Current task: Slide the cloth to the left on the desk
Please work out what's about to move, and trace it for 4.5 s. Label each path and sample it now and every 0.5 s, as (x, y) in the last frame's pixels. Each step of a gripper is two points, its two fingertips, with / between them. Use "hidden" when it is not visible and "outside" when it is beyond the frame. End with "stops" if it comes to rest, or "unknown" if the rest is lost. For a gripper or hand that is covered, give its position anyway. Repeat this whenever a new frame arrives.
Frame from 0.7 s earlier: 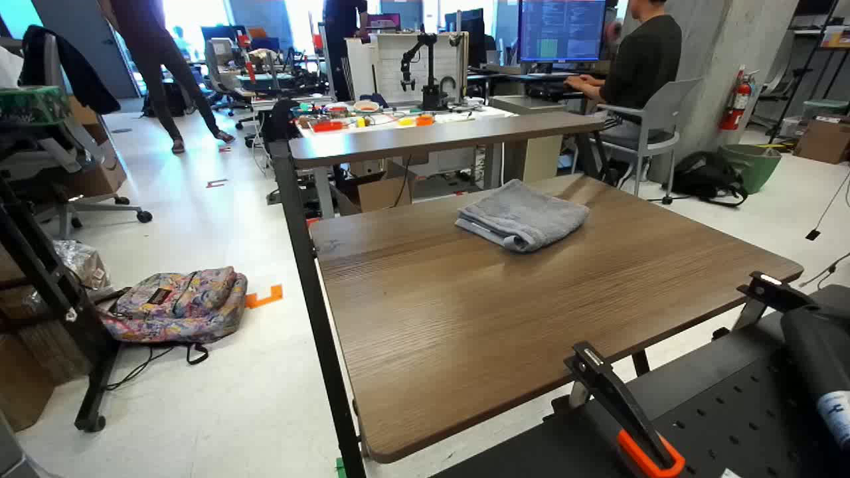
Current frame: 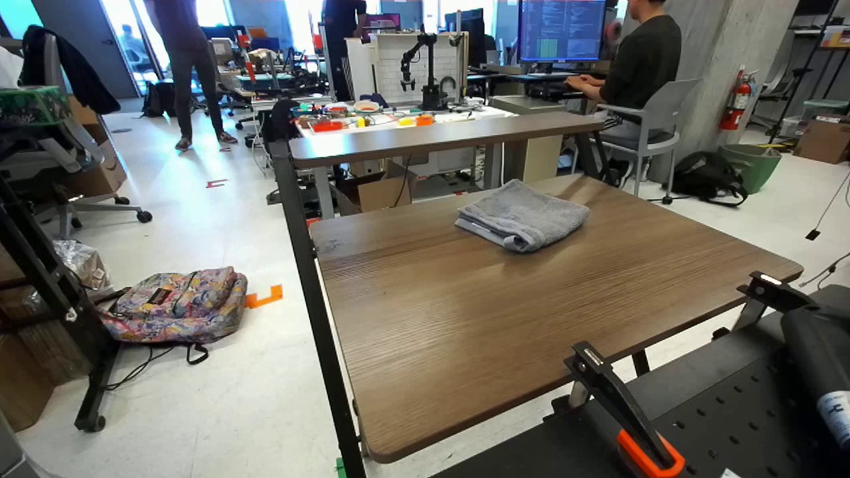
folded gray towel: (522, 215) (522, 215) (522, 215) (522, 215) (522, 215) (520, 220) (518, 226) (496, 255) (461, 292) (431, 299)
gripper: outside (750, 87)/(630, 95) (628, 150)/(548, 153) (567, 182)/(510, 178) (549, 196)/(502, 187) (551, 215)/(506, 204) (548, 227)/(502, 217) (533, 249)/(479, 241) (502, 288)/(442, 281) (467, 292)/(404, 284)

